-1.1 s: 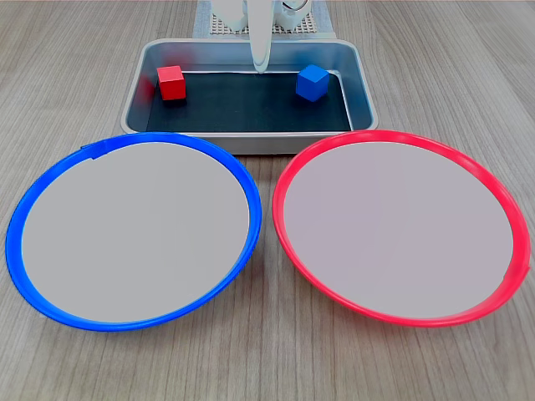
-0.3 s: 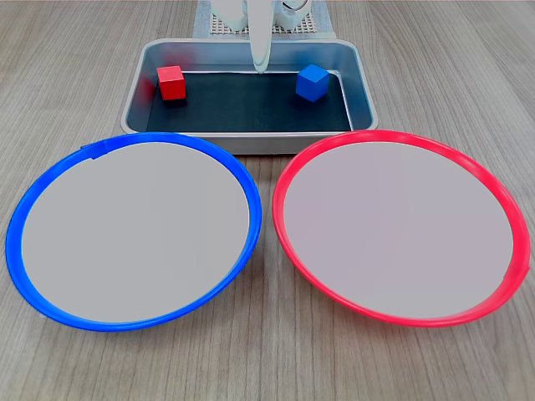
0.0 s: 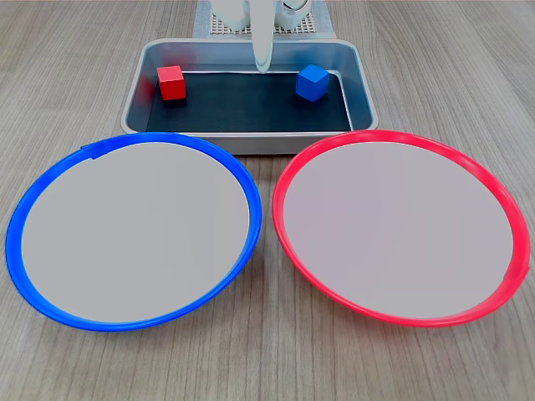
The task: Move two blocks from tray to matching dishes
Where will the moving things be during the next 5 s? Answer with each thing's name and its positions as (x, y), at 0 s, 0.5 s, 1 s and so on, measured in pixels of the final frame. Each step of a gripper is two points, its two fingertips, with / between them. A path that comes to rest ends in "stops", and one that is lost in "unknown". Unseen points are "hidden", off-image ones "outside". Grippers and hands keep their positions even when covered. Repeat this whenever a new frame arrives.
red cube: (171, 84) (171, 84) (171, 84) (199, 82) (227, 80) (317, 151) (423, 245) stops
white robot gripper: (263, 72)/(262, 65) (150, 28)/(148, 23) (149, 61)/(172, 77) (182, 67)/(200, 82) (214, 73)/(229, 87) (280, 110)/(310, 121) (331, 119)/(368, 125) (299, 53)/(312, 57) (304, 68)/(328, 75) (300, 77)/(328, 85) (292, 81)/(322, 90)

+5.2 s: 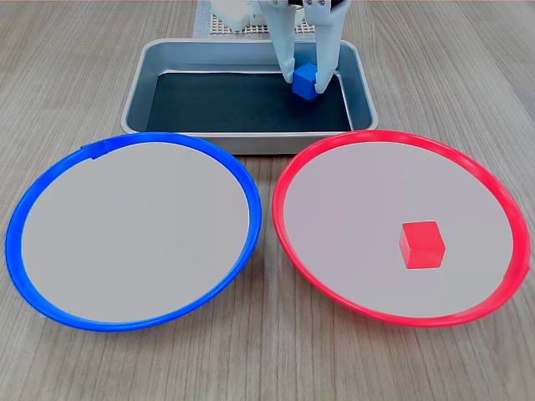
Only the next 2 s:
blue cube: (308, 81) (232, 74) (165, 241) (156, 264) (157, 261)
white robot gripper: (289, 82)/(319, 93) (217, 74)/(230, 89) (156, 225)/(170, 245) (186, 62)/(186, 62) (232, 58)/(229, 52)

